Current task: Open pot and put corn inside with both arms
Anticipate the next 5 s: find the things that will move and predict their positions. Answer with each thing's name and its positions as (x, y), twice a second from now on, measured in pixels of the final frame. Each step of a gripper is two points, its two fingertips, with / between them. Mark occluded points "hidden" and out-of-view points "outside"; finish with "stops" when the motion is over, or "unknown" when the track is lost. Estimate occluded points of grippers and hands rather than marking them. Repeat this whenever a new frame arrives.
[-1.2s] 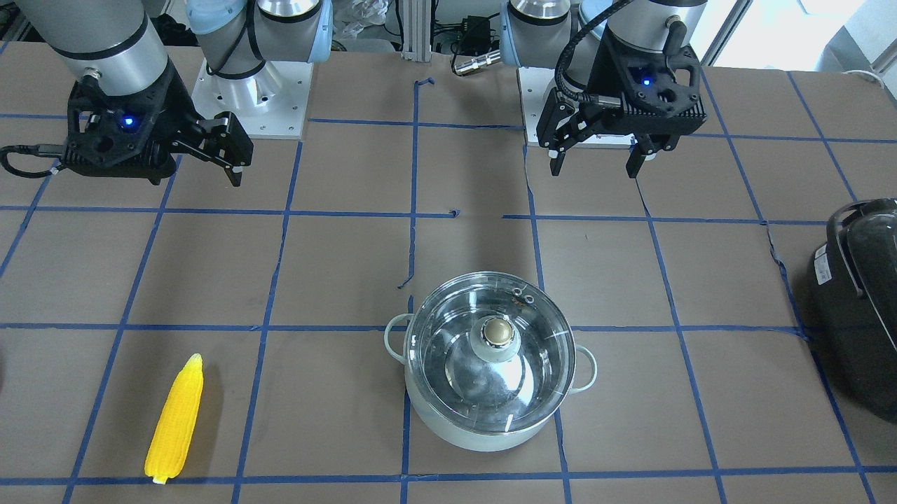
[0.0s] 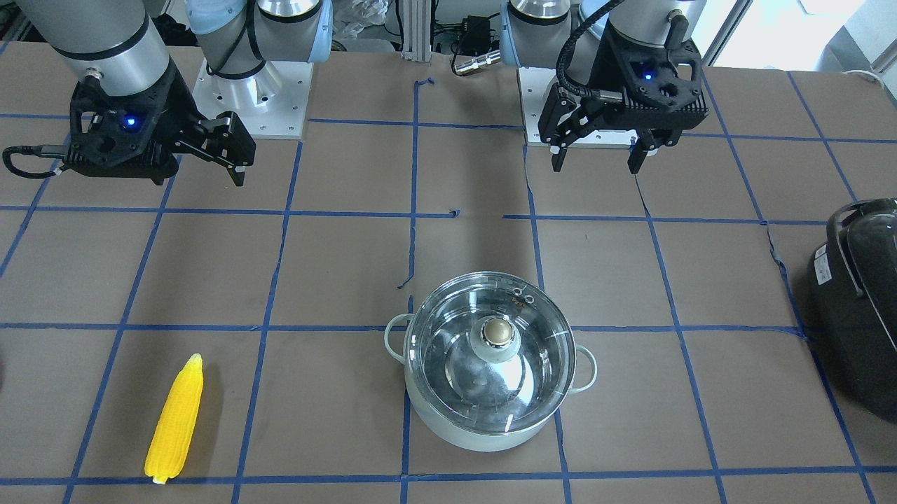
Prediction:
robot's left gripper: (628, 169)/(558, 167) (628, 170)/(558, 168) (628, 171)/(559, 169) (629, 168)/(559, 166) (628, 168)/(559, 166) (628, 170)/(558, 168) (622, 219)/(554, 220) (576, 299)/(507, 299) (532, 346)/(465, 344) (531, 346)/(470, 345) (515, 339)/(482, 338)
robot's right gripper: (240, 181)/(167, 180) (240, 181)/(167, 180) (240, 181)/(167, 180) (240, 181)/(167, 180) (236, 189)/(163, 187) (199, 256)/(126, 249) (196, 353)/(133, 343) (209, 400)/(151, 390) (212, 415)/(156, 405) (212, 419)/(159, 409) (199, 421)/(174, 416)

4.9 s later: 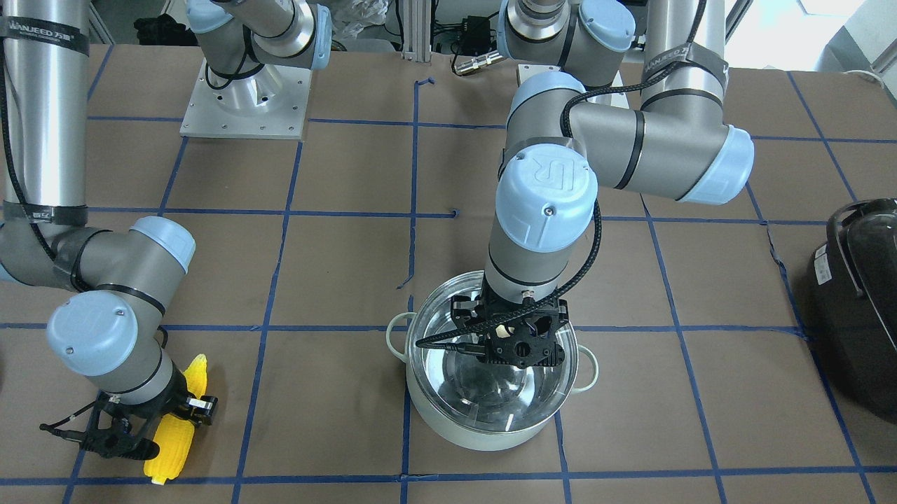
yellow corn cob: (177, 419) (238, 412) (299, 406) (380, 391) (490, 365) (498, 364) stops
glass pot lid: (492, 350) (559, 340) (625, 331) (674, 328) (694, 336) (691, 340) (687, 344) stops
robot's left gripper: (518, 339)/(478, 338) (532, 341)/(497, 340) (637, 319)/(600, 317) (706, 317)/(673, 313) (719, 329)/(689, 324) (715, 340)/(686, 336) (704, 342)/(677, 338) (731, 344)/(678, 336) (745, 326)/(681, 314) (699, 249)/(625, 242) (633, 209)/(559, 200)
robot's right gripper: (203, 421)/(169, 415) (192, 422)/(166, 418) (260, 412)/(233, 410) (409, 370)/(386, 371) (496, 351)/(475, 355) (505, 354)/(478, 360) (521, 343)/(461, 357) (486, 321)/(421, 332) (355, 267)/(280, 265) (266, 216)/(191, 211) (243, 165)/(168, 160)

